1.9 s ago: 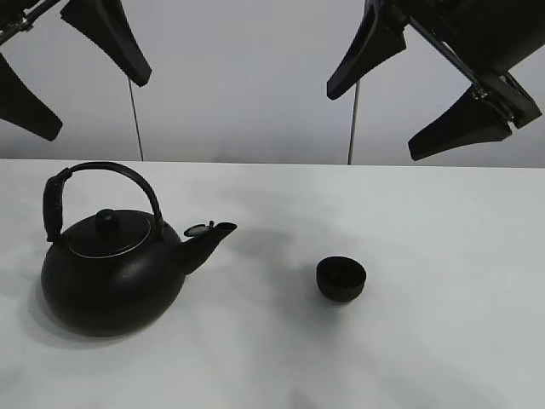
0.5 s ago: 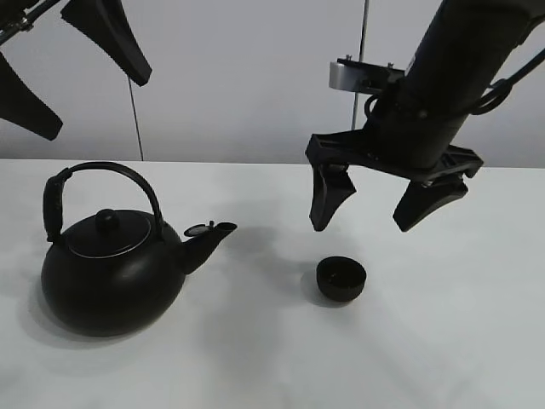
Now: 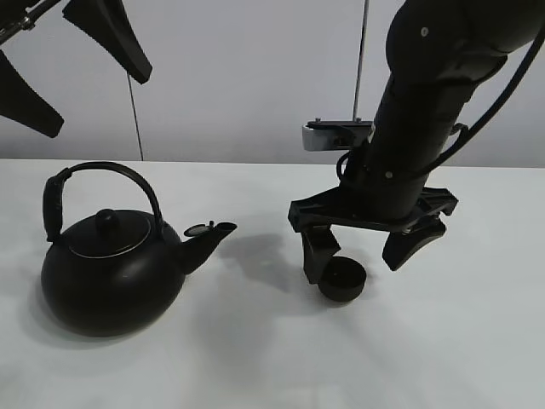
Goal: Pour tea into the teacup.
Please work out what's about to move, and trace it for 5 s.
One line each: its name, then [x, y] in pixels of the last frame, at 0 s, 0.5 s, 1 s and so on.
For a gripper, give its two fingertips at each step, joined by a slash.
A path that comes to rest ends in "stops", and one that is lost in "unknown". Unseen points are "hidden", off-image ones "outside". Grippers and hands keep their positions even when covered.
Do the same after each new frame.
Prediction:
small black teacup: [341, 279] [343, 278] [341, 278] [317, 282] [293, 286] [279, 289] stops
right gripper: [313, 280]/[390, 267] [324, 290]/[373, 281] [323, 290]/[371, 282] [298, 295]/[347, 286] [273, 301]/[323, 289] [267, 290]/[321, 278] [308, 220]/[380, 210] [394, 155]/[480, 148] outside outside outside

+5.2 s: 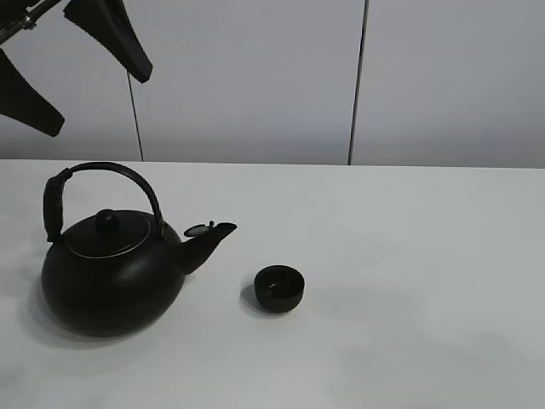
left gripper: [58, 130]/[146, 77] [57, 130]/[145, 77] [34, 132]/[123, 88] [1, 80]/[80, 48] [1, 15]/[23, 6] [8, 91]/[10, 75] [25, 164]/[6, 147] [63, 221]/[28, 218] [71, 239]/[40, 234] [78, 218]/[49, 213] [84, 201]/[58, 196]

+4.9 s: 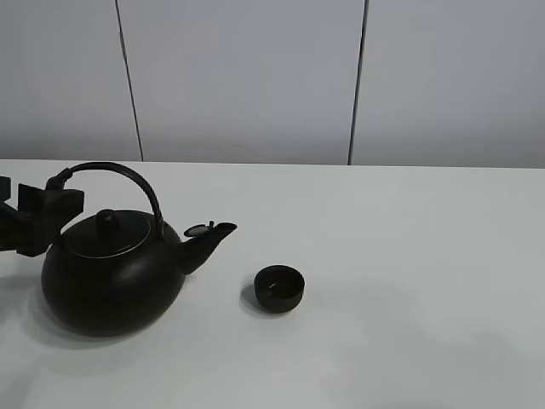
black teapot: [119, 260] [119, 260] [100, 268] [96, 266] [108, 257] [113, 256] [118, 247] [119, 246] [125, 240] [125, 224] [129, 215]
left gripper: [83, 203]/[55, 198] [90, 194]/[66, 189] [75, 227]/[75, 199] [71, 225]/[68, 197] [86, 220]/[83, 190] [87, 225]/[86, 191] [96, 214]/[96, 182] [99, 211]/[100, 181] [103, 205]/[102, 177] [107, 189]/[108, 159] [114, 180]/[116, 149]

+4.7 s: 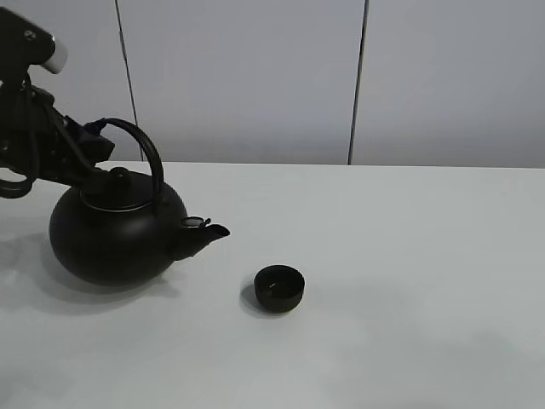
black teapot: [125, 217] [132, 214] [140, 210] [147, 206] [150, 197] [156, 207] [158, 207] [153, 204] [147, 201] [137, 206] [118, 225]
left gripper: [109, 182]/[111, 151] [118, 178]/[120, 147] [127, 174]/[129, 143] [136, 170]/[138, 139] [141, 161]/[143, 130] [150, 171]/[153, 140] [151, 170]/[153, 141] [135, 164]/[137, 140] [120, 158]/[122, 139] [104, 162]/[105, 145] [87, 182]/[88, 163]

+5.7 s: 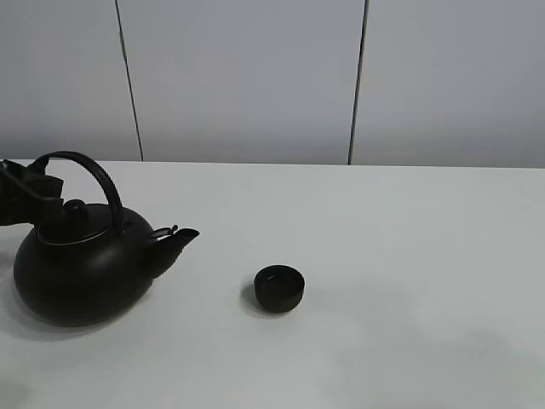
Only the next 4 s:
left gripper: [62, 211]/[62, 188] [59, 213]/[66, 189] [55, 214]/[71, 191] [57, 205]/[43, 193] [34, 188]/[10, 184] outside outside outside outside

